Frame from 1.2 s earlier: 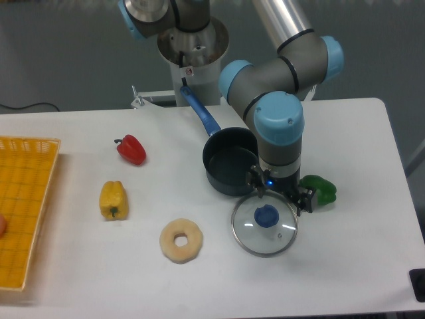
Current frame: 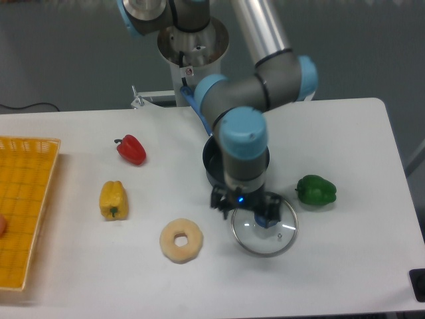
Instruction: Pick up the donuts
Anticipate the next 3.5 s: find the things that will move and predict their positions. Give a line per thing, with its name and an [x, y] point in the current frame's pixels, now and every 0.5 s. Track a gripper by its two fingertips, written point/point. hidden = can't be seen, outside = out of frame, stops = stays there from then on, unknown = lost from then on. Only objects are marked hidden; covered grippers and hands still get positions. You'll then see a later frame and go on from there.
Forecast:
black robot gripper: [225, 217]/[266, 225] [200, 229]/[239, 237] [186, 236]/[224, 244] [181, 239]/[218, 247] [176, 241]/[212, 249] [178, 241]/[207, 248] [184, 242]/[204, 246] [189, 242]/[201, 245]

